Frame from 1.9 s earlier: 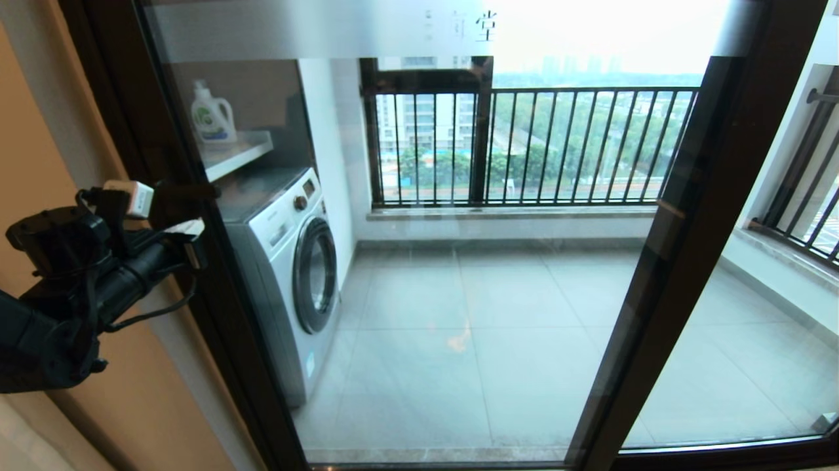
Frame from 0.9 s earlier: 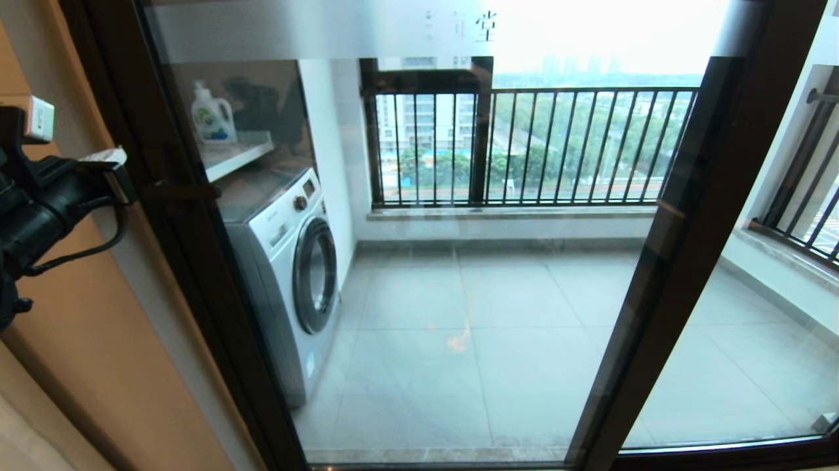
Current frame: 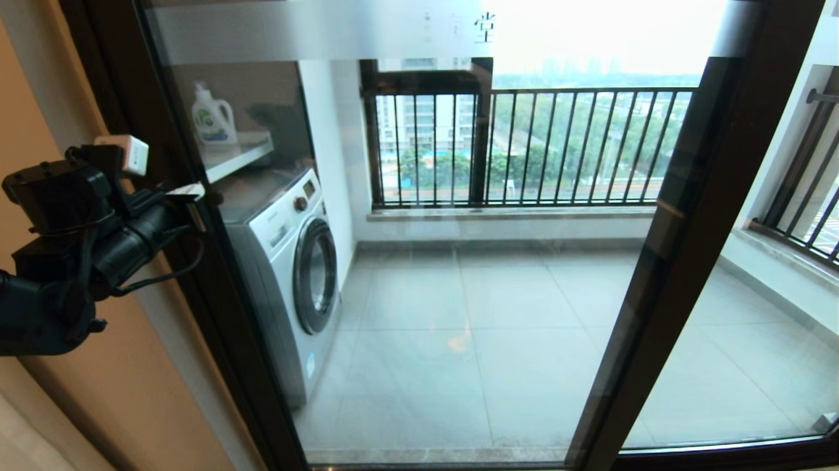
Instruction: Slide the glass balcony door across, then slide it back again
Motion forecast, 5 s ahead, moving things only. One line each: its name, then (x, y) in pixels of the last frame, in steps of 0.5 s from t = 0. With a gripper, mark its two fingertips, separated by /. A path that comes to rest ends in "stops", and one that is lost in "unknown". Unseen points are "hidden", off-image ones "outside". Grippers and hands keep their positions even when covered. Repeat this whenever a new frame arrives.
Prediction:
robot's left gripper: (213, 204)/(215, 204) (205, 222)/(207, 222) (195, 236)/(197, 236) (118, 189)/(120, 189) (155, 151)/(157, 151) (185, 175)/(188, 175) (197, 200)/(199, 200) (214, 201)/(216, 201) (214, 222)/(216, 222) (194, 205)/(196, 205) (152, 186)/(155, 186)

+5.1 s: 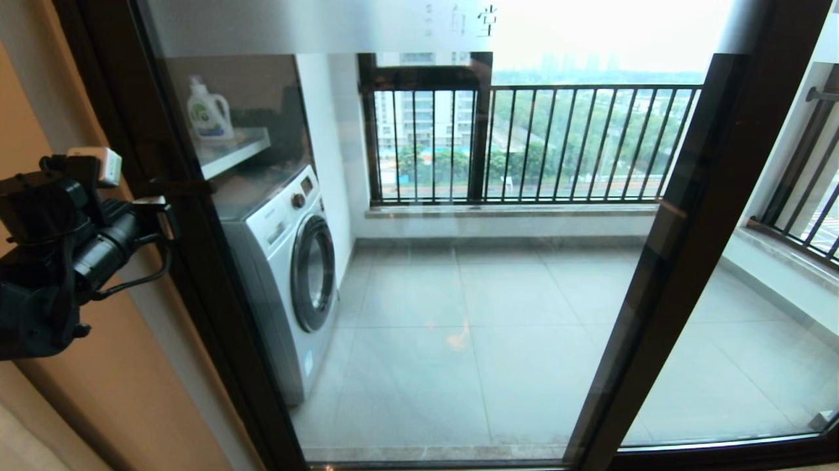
robot's left gripper: (151, 186)/(153, 185) (144, 199)/(146, 198) (128, 154)/(131, 154) (198, 152)/(200, 152) (214, 199)/(215, 199) (220, 224)/(222, 224) (199, 221)/(201, 221) (175, 226)/(177, 226) (170, 242)/(172, 242) (127, 231)/(130, 231) (124, 201)/(126, 201)

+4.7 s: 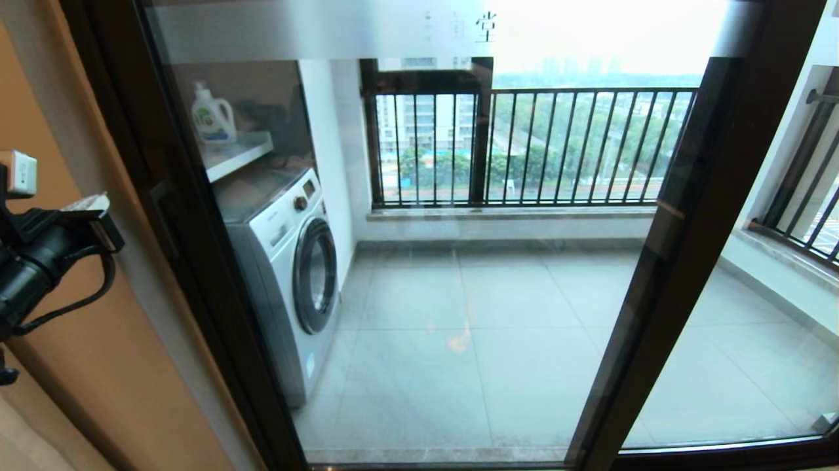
dark-framed sliding glass door: (446, 209) (446, 209) (446, 209) (449, 209) (454, 209) (470, 210) (512, 214) (555, 219) (585, 222) (600, 224) (607, 226)
robot's left gripper: (114, 203)/(117, 203) (134, 197)/(136, 197) (154, 188)/(156, 188) (180, 186)/(182, 186) (199, 186)/(200, 186) (211, 187)/(213, 187) (250, 182)/(251, 182) (287, 184)/(289, 184) (326, 180)/(328, 180) (338, 180)/(340, 180) (364, 178)/(366, 179)

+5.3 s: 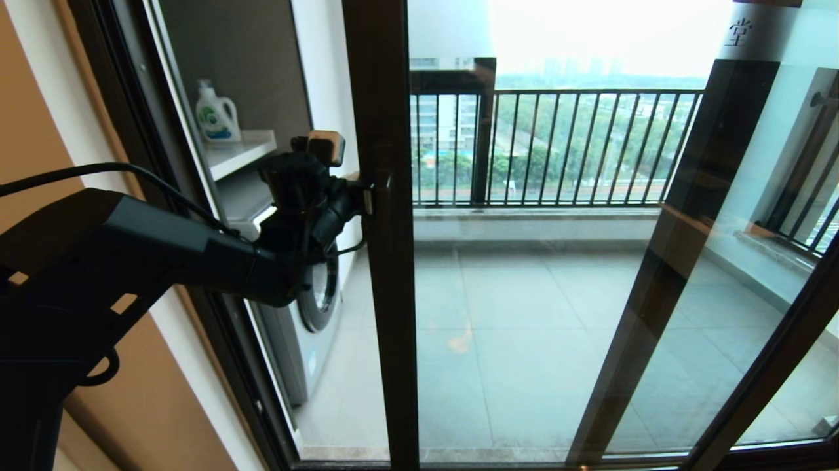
dark-framed sliding glass door: (610, 226) (627, 229) (649, 233) (662, 236) (668, 239) stops
robot's left gripper: (386, 182)/(388, 182) (416, 185)/(418, 185) (422, 190)/(424, 191) (349, 205)/(351, 205) (166, 191)/(169, 191) outside outside outside outside stops

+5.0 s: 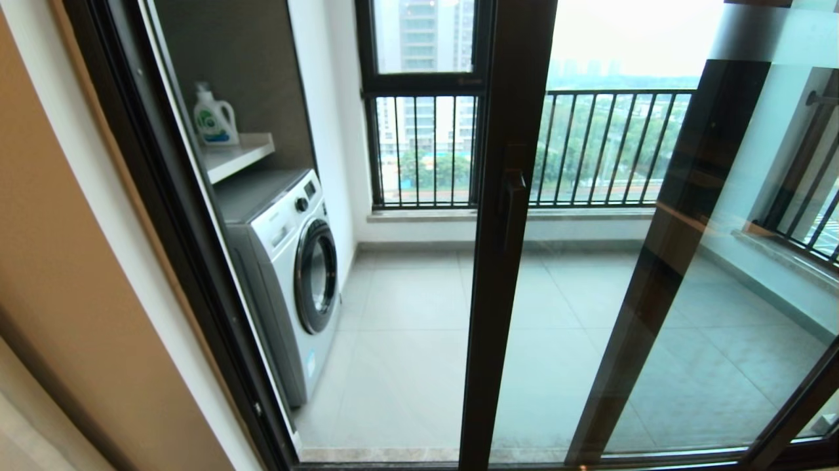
dark-framed sliding glass door: (670, 239) (670, 239) (670, 239) (670, 239) (670, 239) (671, 239) (678, 241) (688, 244) (705, 249) (724, 253) (736, 258)
robot's right gripper: outside (789, 222)/(791, 221) (586, 194)/(589, 193) (490, 176)/(492, 175) (496, 198)/(498, 198) (511, 202)/(513, 201) (526, 197)/(528, 197) (544, 193)/(546, 193) (591, 184)/(594, 184) (617, 184)/(620, 184) (619, 174)/(622, 174)

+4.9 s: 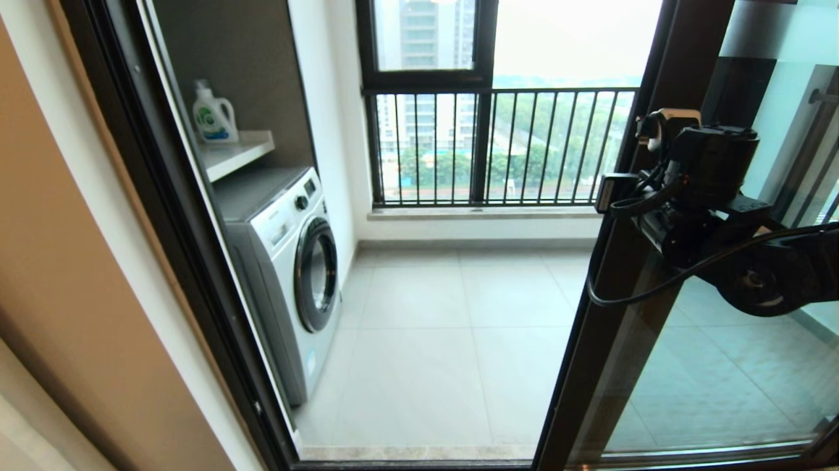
dark-framed sliding glass door: (735, 258) (741, 260) (746, 262) (750, 264) (759, 268) (768, 272) stops
robot's right gripper: (618, 177)/(620, 177) (624, 167)/(626, 167) (630, 167)/(633, 167) (653, 167)/(655, 167) (672, 166)/(675, 166) (674, 166)/(676, 166) (678, 162)/(680, 162) (689, 171)/(692, 171) (769, 161)/(773, 161) outside outside

